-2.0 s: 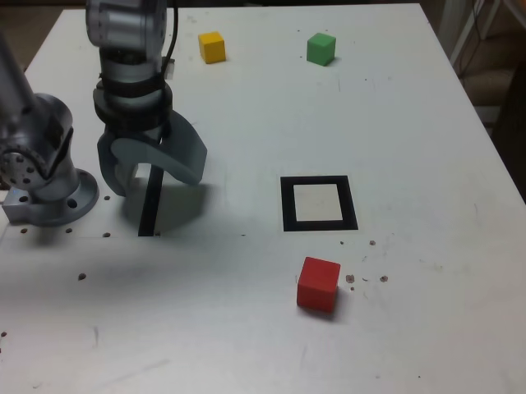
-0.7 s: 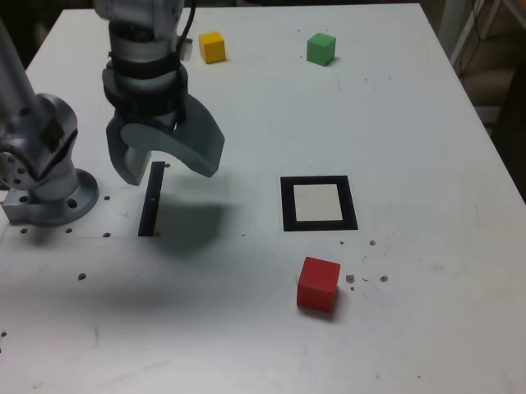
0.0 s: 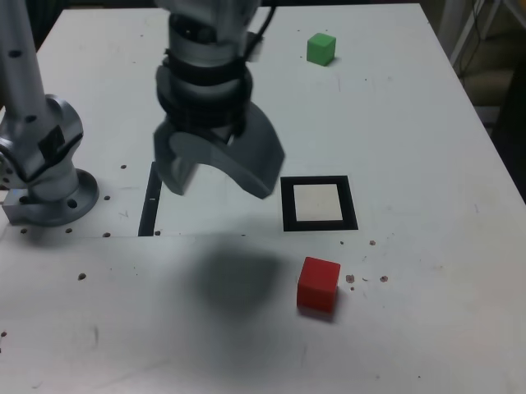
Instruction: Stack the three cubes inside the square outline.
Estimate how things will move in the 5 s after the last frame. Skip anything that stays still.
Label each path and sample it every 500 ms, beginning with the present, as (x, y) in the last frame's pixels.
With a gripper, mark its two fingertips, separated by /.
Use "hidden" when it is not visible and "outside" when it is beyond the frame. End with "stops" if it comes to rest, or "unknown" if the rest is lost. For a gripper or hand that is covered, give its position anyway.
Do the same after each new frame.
red cube: (318, 284) (318, 284) (318, 284) (318, 284) (318, 284) (318, 284) (314, 275) (310, 267) (309, 239) (311, 195) (315, 183)
gripper: (269, 207)/(191, 181) (307, 245)/(227, 202) (331, 286)/(251, 237) (343, 302)/(262, 260) (344, 303)/(267, 267) (339, 311)/(275, 281) (309, 304)/(279, 290) (312, 305)/(282, 291) (320, 260)/(290, 248) (318, 211)/(290, 202) (325, 200)/(299, 192)

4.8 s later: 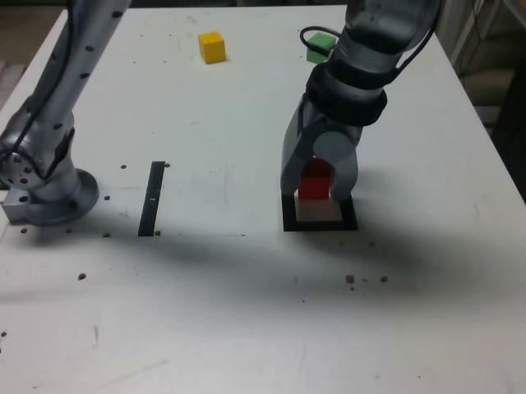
red cube: (314, 179) (316, 190) (320, 190) stops
gripper: (324, 198)/(297, 190) (327, 207)/(301, 199) (366, 218)/(301, 197) (351, 179)/(284, 162) (321, 127)/(258, 113) (292, 83)/(234, 76) (268, 50)/(215, 48) (247, 40)/(196, 38) (240, 54)/(195, 51) (211, 52)/(195, 50) (212, 55)/(195, 54)

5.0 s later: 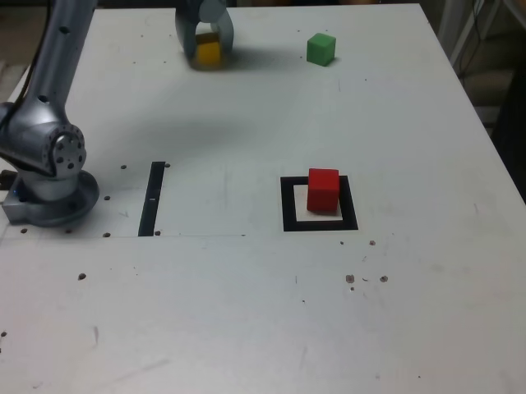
yellow cube: (208, 49) (211, 42) (220, 40) (233, 52) (262, 70) (285, 99) (304, 130) (318, 152) (324, 161) (326, 167) (326, 167)
gripper: (212, 55)/(195, 54) (215, 51)/(198, 49) (230, 48)/(211, 46) (243, 60)/(221, 58) (275, 77)/(251, 73) (298, 110)/(273, 104) (315, 144)/(290, 138) (328, 162)/(303, 155) (333, 170)/(309, 163) (373, 185)/(305, 164) (369, 167)/(300, 149)

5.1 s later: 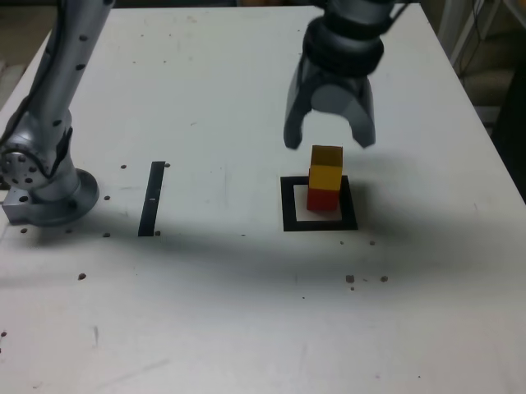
green cube: hidden hidden (321, 49) (321, 49) (321, 49) (321, 49) (321, 49) (321, 49) (318, 49) (317, 43) (323, 32)
gripper: (366, 157)/(298, 139) (335, 113)/(274, 96) (325, 90)/(267, 76) (332, 58)/(277, 45) (344, 55)/(293, 39) (350, 56)/(303, 35) (347, 68)/(304, 47) (327, 65)/(305, 53) (322, 63)/(306, 54) (327, 61)/(310, 52) (335, 48)/(316, 40)

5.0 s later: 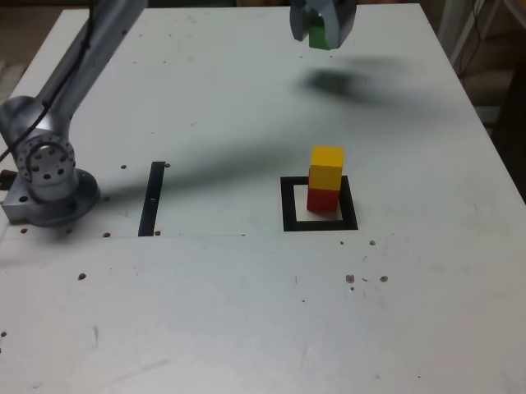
green cube: (323, 32) (315, 36) (311, 48) (315, 83) (319, 110) (322, 125) (329, 140) (333, 144) stops
gripper: (335, 48)/(316, 40) (329, 54)/(307, 46) (325, 68)/(300, 60) (331, 100)/(303, 92) (333, 132)/(303, 125) (336, 148)/(306, 141) (377, 162)/(308, 146) (378, 168)/(303, 149) (364, 141)/(286, 124) (288, 130)/(211, 113) (222, 149)/(146, 131)

